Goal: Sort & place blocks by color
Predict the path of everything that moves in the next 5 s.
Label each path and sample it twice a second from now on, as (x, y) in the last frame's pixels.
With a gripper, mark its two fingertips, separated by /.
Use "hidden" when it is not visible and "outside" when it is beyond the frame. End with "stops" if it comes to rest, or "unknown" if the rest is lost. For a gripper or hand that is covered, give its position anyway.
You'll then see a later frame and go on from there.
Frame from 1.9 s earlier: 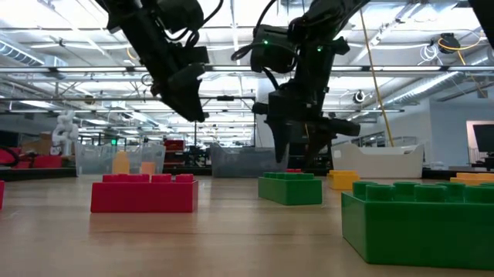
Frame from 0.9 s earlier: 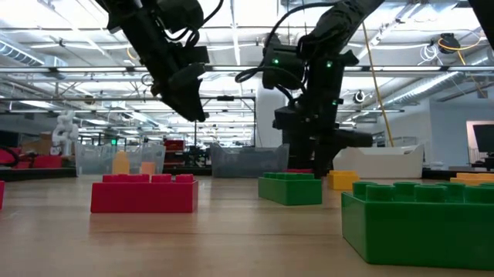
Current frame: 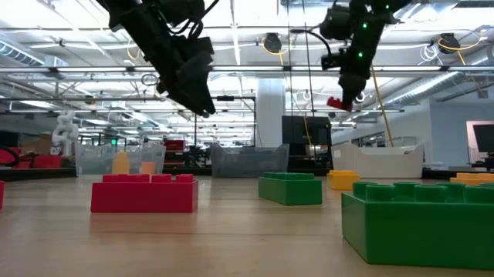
red block: (340, 104) (352, 125) (363, 140) (367, 144) hidden hidden hidden hidden hidden hidden hidden
robot's right gripper: (344, 107)/(345, 105) (355, 131)/(358, 129) (369, 145)/(372, 142) (370, 148)/(376, 142) (366, 142)/(373, 137) (365, 115)/(368, 116) (368, 116)/(359, 119) (354, 140)/(328, 135) (368, 156)/(335, 148) (361, 174)/(328, 164) (363, 189)/(337, 181)

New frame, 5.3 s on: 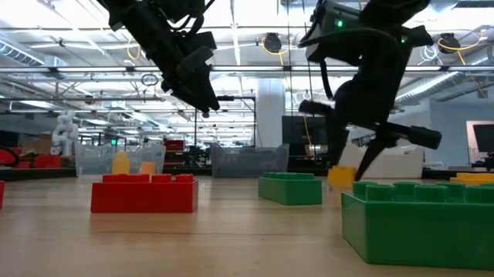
yellow block: (342, 176) (287, 68) (302, 77) (299, 64) (297, 75) (290, 74) (282, 69) (282, 68) (273, 68) (233, 95) (197, 112)
robot's left gripper: (210, 112)/(219, 110) (213, 109)/(222, 107) (246, 64)/(250, 63) (261, 45)/(252, 64) (267, 38)/(257, 54) (281, 48)/(271, 63) (284, 64)/(274, 78) (282, 70)/(279, 74) (271, 71)/(269, 75) (233, 101)/(232, 105) (196, 98)/(200, 99)
robot's right gripper: (352, 179)/(337, 172) (289, 72)/(284, 68) (301, 78)/(299, 79) (299, 60)/(294, 70) (302, 76)/(296, 88) (289, 69)/(283, 82) (282, 61)/(275, 75) (280, 57)/(274, 72) (277, 54)/(268, 75) (288, 25)/(276, 51) (300, 38)/(288, 63)

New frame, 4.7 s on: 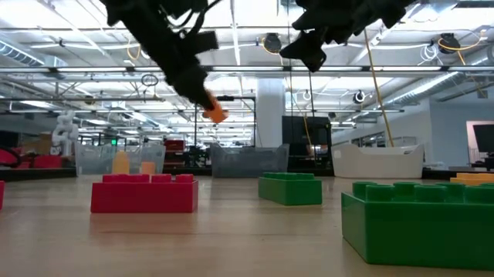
yellow block: (214, 109) (186, 114) (158, 119) (135, 139) (117, 168) stops
robot's left gripper: (210, 107)/(212, 109) (181, 100)/(186, 101) (150, 118)/(155, 120) (135, 132)/(139, 134) (129, 146)/(135, 149) (142, 129)/(149, 132) (179, 99)/(182, 95) (200, 74)/(197, 67) (230, 116)/(225, 115) (244, 101)/(239, 99) (273, 65)/(269, 58)
robot's right gripper: (294, 28)/(283, 53) (305, 49)/(294, 74) (309, 68)/(297, 90) (309, 68)/(297, 91) (310, 69)/(297, 91) (310, 70)/(297, 91) (311, 70)/(298, 91) (313, 73)/(299, 93) (338, 88)/(319, 109) (336, 77)/(316, 90) (427, 133)/(408, 149)

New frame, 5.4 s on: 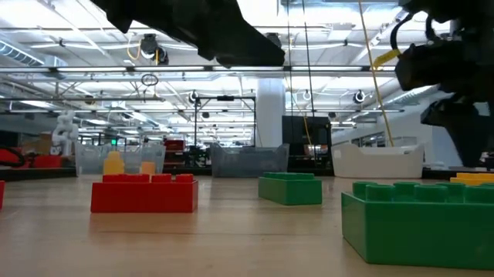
yellow block: (478, 183) (478, 183) (478, 183) (452, 182) (405, 136) (338, 65) (317, 75) (300, 71) (284, 63) (279, 60) (277, 60)
robot's left gripper: (284, 62)/(283, 56) (281, 69)/(281, 64) (278, 75)/(278, 70) (277, 77)/(276, 73) (276, 79)/(276, 75) (283, 61)/(282, 64) (281, 52)/(276, 69) (289, 34)/(279, 66) (287, 45)/(279, 67) (281, 60)/(277, 70) (274, 60)/(272, 68)
robot's right gripper: outside/(472, 163) outside/(492, 173) outside (485, 209)/(468, 204) (413, 143)/(403, 144) (343, 71)/(336, 78) (321, 79)/(314, 89) (298, 63)/(292, 73) (284, 65)/(278, 76) (286, 62)/(279, 75) (285, 71)/(276, 87)

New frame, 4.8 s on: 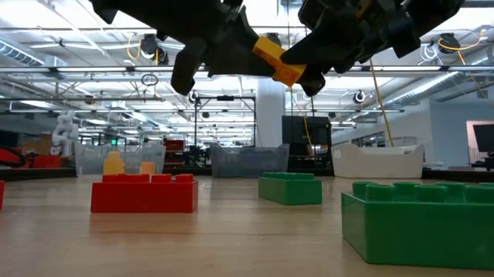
yellow block: (279, 61) (268, 59) (228, 65) (180, 90) (147, 117) (136, 147) (135, 165) (141, 168) stops
robot's left gripper: (278, 61)/(275, 70) (267, 67)/(267, 73) (219, 61)/(223, 66) (173, 97)/(177, 100) (141, 116)/(145, 119) (132, 144)/(136, 148) (131, 142)/(140, 151) (151, 139)/(157, 145) (167, 98)/(173, 99) (153, 156)/(158, 159) (135, 164)/(140, 169)
robot's right gripper: (284, 62)/(276, 76) (290, 84)/(281, 100) (303, 119)/(296, 128) (291, 104)/(285, 114) stops

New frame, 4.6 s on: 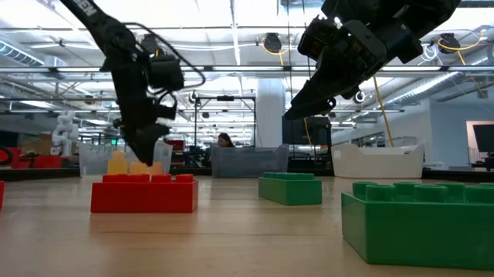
red block: (1, 195) (1, 195) (1, 195) (1, 195) (1, 195) (1, 195) (1, 195) (1, 195) (1, 195) (2, 195) (28, 191)
robot's left gripper: (145, 163)/(150, 166) (134, 165)/(140, 169) (154, 141)/(159, 143) (188, 99)/(189, 94) (148, 79)/(143, 65) (109, 113)/(94, 90) (8, 94)/outside outside outside outside outside
robot's right gripper: (293, 106)/(287, 117) (293, 106)/(287, 117) (297, 113)/(291, 123) (291, 105)/(284, 114) (292, 106)/(285, 115) (300, 77)/(290, 89) (325, 28)/(307, 47) (324, 35)/(308, 51) (330, 36)/(313, 53) (347, 24)/(324, 45) (356, 21)/(331, 45)

